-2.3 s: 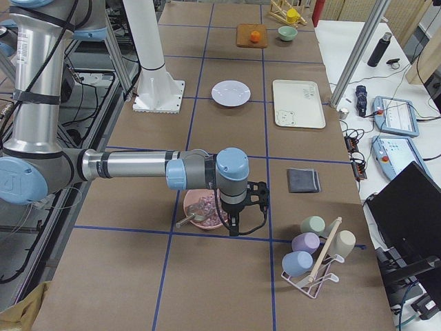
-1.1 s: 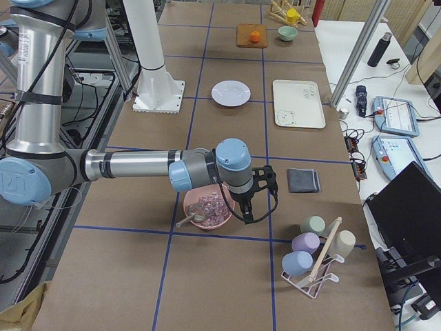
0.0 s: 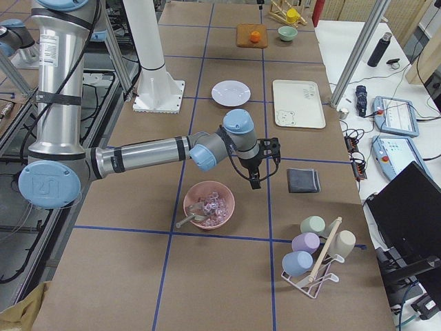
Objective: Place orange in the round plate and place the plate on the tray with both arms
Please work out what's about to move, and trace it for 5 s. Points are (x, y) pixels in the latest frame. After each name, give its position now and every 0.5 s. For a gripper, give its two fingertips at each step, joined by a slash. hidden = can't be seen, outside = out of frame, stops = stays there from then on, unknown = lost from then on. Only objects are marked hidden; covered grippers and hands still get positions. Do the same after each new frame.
orange: (255, 37) (255, 37) (255, 37) (255, 37) (254, 37) (252, 37) (256, 38) (255, 46) (243, 67) (232, 84) (226, 92)
robot's left gripper: (262, 5)/(260, 11) (258, 24)/(256, 30) (259, 32)/(256, 39) (259, 34)/(256, 41) (257, 34)/(255, 41) (256, 36)/(254, 41) (257, 35)/(255, 38) (260, 48)/(260, 52) (249, 69)/(249, 75) (231, 85)/(231, 92) (229, 92)/(229, 99)
robot's right gripper: (257, 167)/(258, 187) (255, 166)/(257, 185) (255, 167)/(256, 186) (255, 167)/(256, 186) (255, 167)/(256, 186) (255, 167)/(257, 186) (256, 164)/(258, 183) (259, 153)/(263, 171) (258, 131)/(265, 147) (252, 124)/(260, 139) (250, 124)/(258, 138)

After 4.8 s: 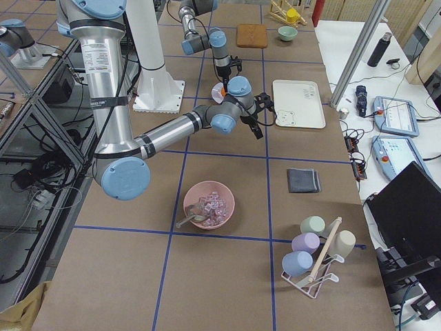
robot's left gripper: (228, 91)/(229, 98) (231, 91)/(232, 99) (244, 73)/(243, 81) (265, 31)/(262, 39) (268, 2)/(266, 9) outside outside stops
robot's right gripper: (250, 124)/(259, 138) (249, 124)/(258, 138) (247, 122)/(256, 136) (242, 116)/(245, 131) (235, 108)/(233, 123) (226, 97)/(220, 112) (224, 94)/(217, 107) (225, 97)/(217, 109) (224, 100)/(220, 106) stops

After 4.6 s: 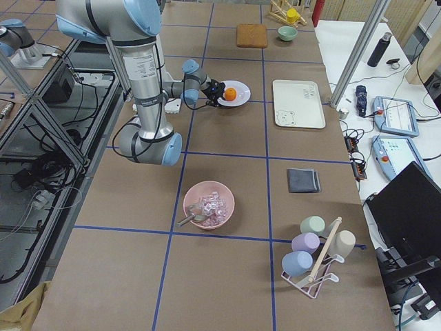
orange: (230, 94) (230, 93) (231, 91) (235, 89) (243, 88) (249, 88) (259, 88) (273, 89) (290, 90) (293, 91) (296, 92)
round white plate: (231, 93) (231, 92) (232, 91) (235, 90) (241, 90) (247, 89) (257, 89) (271, 90) (289, 91) (291, 93) (293, 96)
robot's right gripper: (224, 101)/(221, 106) (224, 102)/(222, 106) (224, 99)/(222, 103) (228, 93)/(226, 96) (239, 89)/(238, 90) (246, 86)/(245, 87) (253, 86)/(252, 86) (270, 88)/(269, 89) (287, 86)/(287, 87) (298, 85)/(297, 85) (294, 93)/(291, 96)

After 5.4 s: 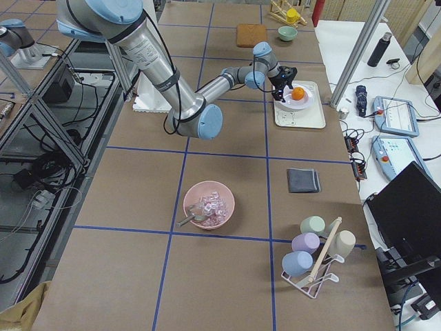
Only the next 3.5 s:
robot's right gripper: (291, 91)/(285, 102) (290, 104)/(287, 118) (284, 144)/(289, 161) (255, 207)/(261, 229) (231, 229)/(234, 255) stops

